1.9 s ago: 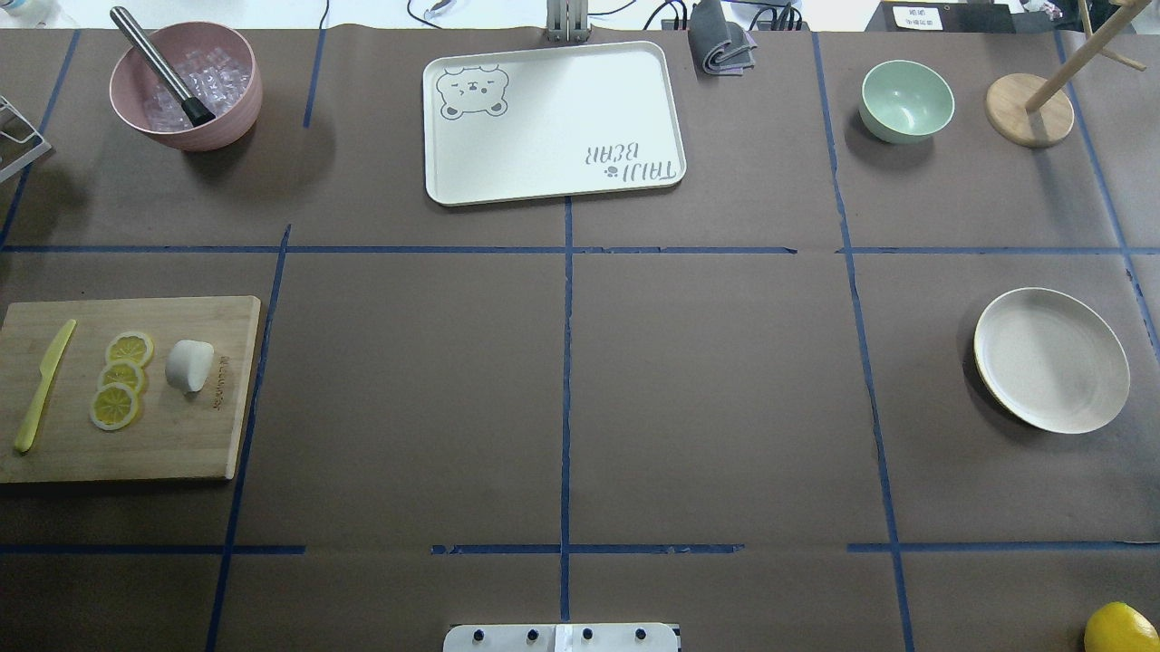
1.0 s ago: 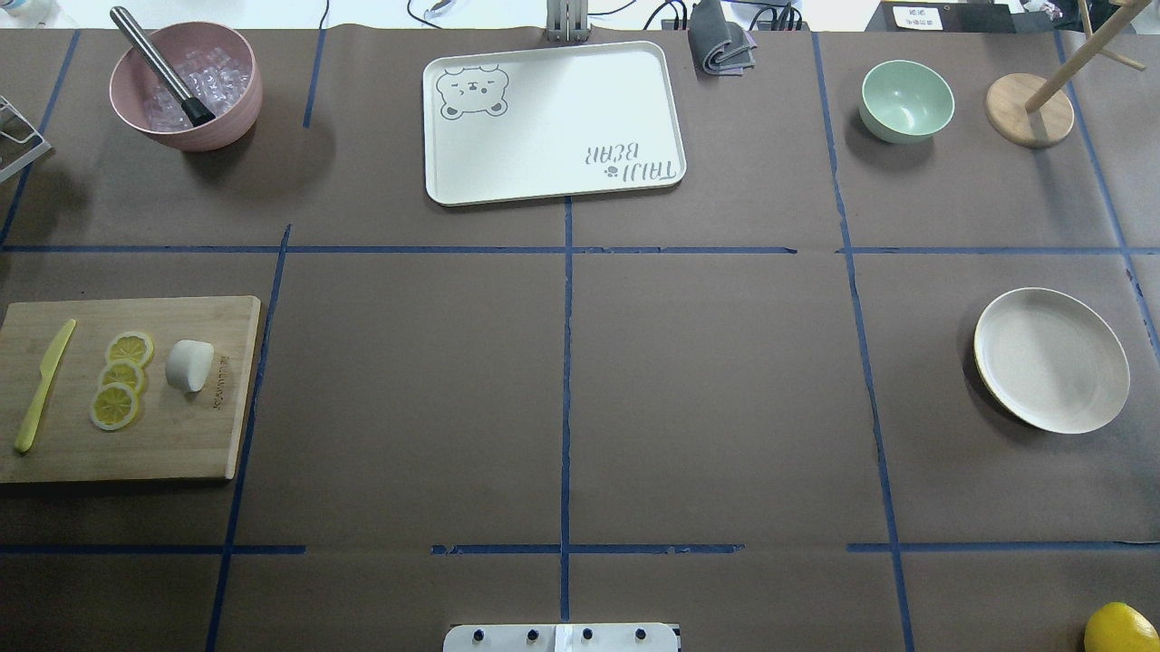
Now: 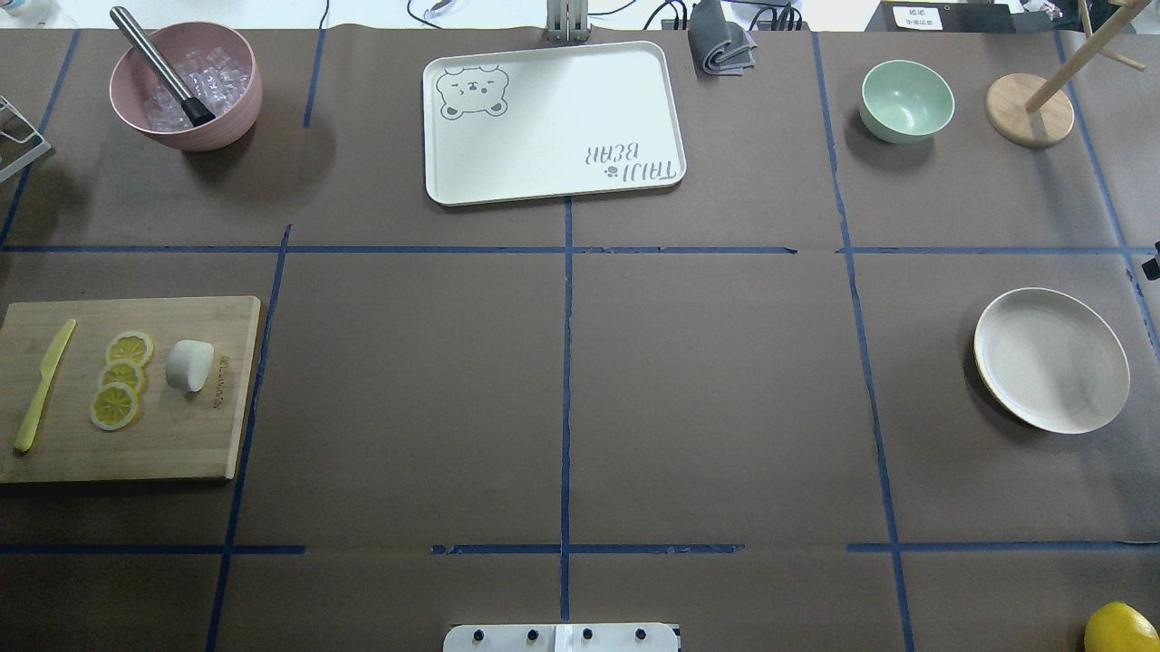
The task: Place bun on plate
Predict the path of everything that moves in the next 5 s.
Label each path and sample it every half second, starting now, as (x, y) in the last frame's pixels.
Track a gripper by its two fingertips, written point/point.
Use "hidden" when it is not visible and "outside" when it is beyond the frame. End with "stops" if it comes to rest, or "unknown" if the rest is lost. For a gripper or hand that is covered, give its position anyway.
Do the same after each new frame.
round cream plate: (1051, 360) (1051, 360) (1051, 360) (1051, 360) (1023, 345) (941, 310) (784, 285) (628, 259) (576, 269) (559, 296) (556, 310)
robot's right gripper: (1145, 272)/outside (1094, 300)/(1155, 300) (1081, 326)/(1139, 327) (1082, 344)/(1126, 346) (1090, 355)/(1096, 355) (1015, 286)/(1018, 286) (828, 241)/(831, 242) (683, 261)/(686, 262) (635, 294)/(637, 295) (624, 316)/(626, 317) (623, 319)/(627, 320)

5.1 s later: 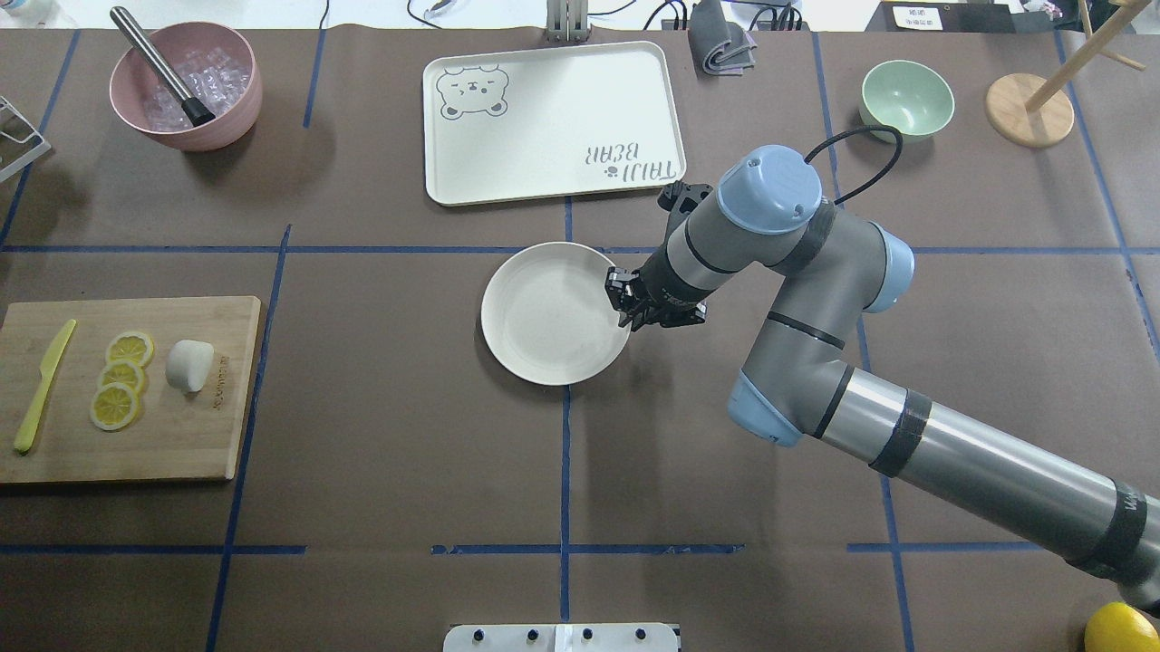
white bun: (188, 364) (188, 364) (188, 364) (188, 364) (188, 364) (188, 364) (188, 364) (188, 364) (190, 365) (195, 370) (252, 348)
robot's left gripper: outside outside outside (52, 311)/(129, 313) (128, 333)/(200, 339) (140, 335)/(210, 342) (138, 343)/(208, 349) (147, 341)/(215, 347) (154, 346)/(219, 352) (179, 363)/(216, 366) (234, 342)/(263, 344)
robot's right gripper: (623, 319)/(628, 321) (608, 302)/(655, 319) (710, 217)/(768, 249) (848, 196)/(905, 222) (938, 205)/(996, 225) (949, 212)/(1007, 231) stops

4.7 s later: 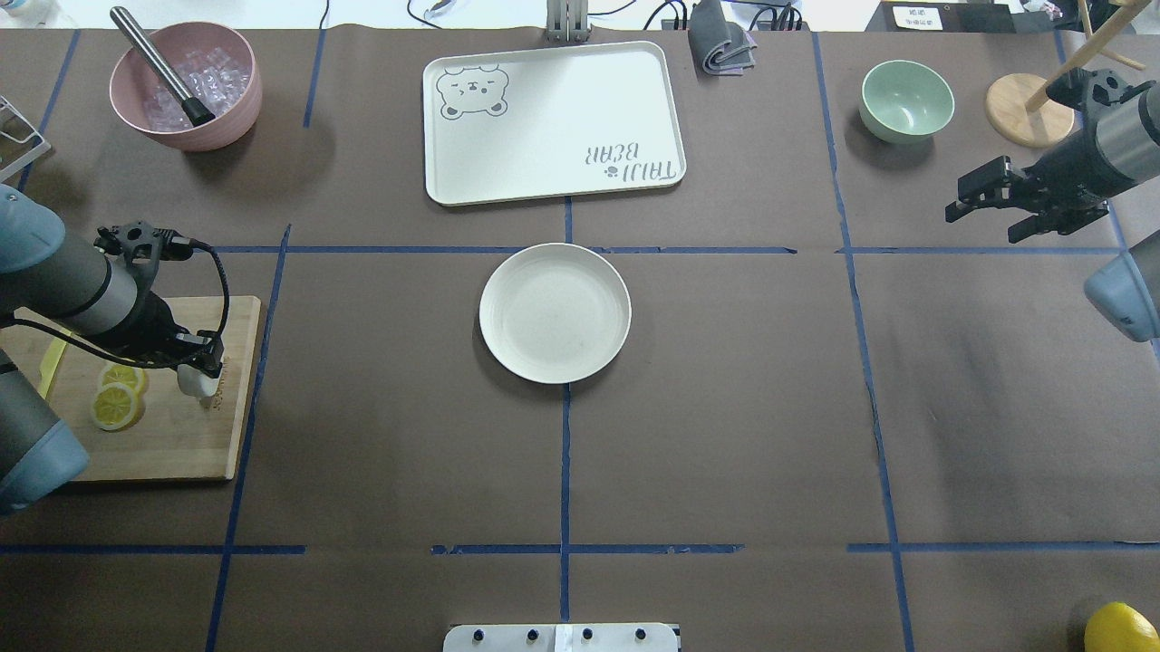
white bun: (198, 373) (299, 334) (417, 330) (520, 319) (552, 306) (562, 322) stops
robot's left gripper: (191, 364)/(219, 367) (302, 325)/(331, 326) (427, 329)/(457, 328) (505, 312)/(535, 312) (539, 302)/(567, 302) (547, 319)/(576, 319) (549, 319)/(581, 320) (541, 317)/(591, 319) (535, 306)/(602, 307) (442, 280)/(515, 283) (250, 235)/(323, 248)
robot's right gripper: (946, 215)/(1004, 234) (949, 213)/(1007, 233) (957, 213)/(1015, 233) (958, 215)/(1016, 235) (958, 216)/(1016, 236) (958, 216)/(1016, 236) (958, 217)/(1016, 237) (959, 216)/(1017, 236) (961, 216)/(1019, 236) (968, 218)/(1026, 238) (1015, 221)/(1074, 237)

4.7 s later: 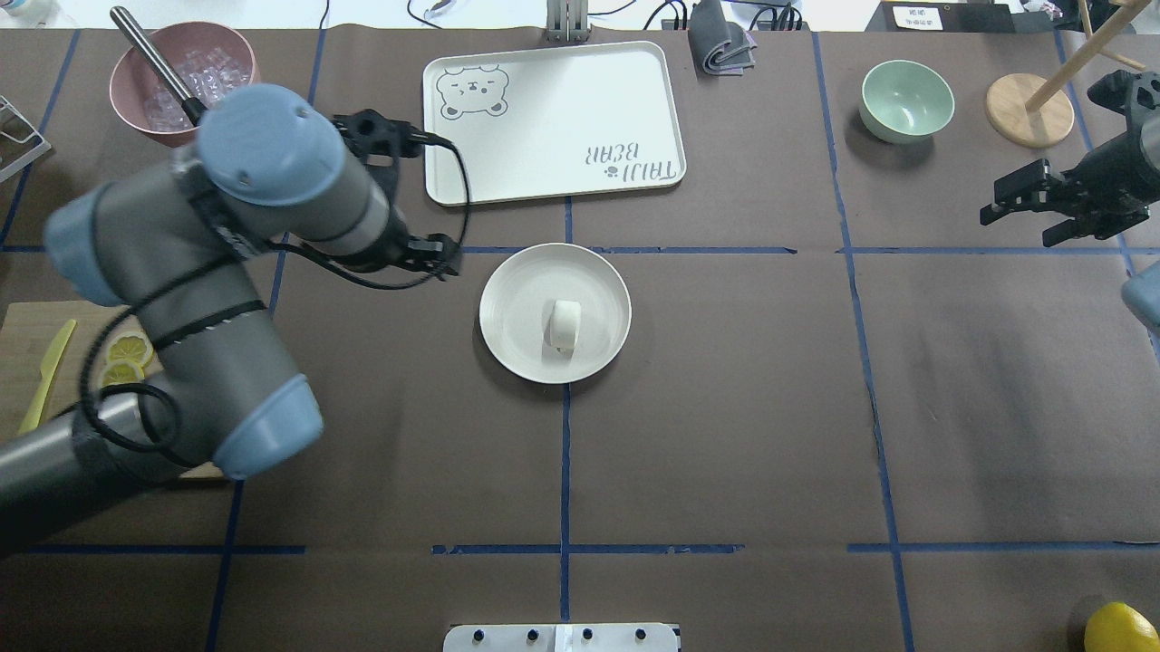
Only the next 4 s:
robot's left gripper: (370, 262)/(443, 270) (148, 217)/(220, 235) outside outside outside outside outside outside outside
robot's right gripper: (981, 218)/(1039, 237) (1047, 230)/(1105, 242) (1139, 231)/outside outside outside outside outside outside outside

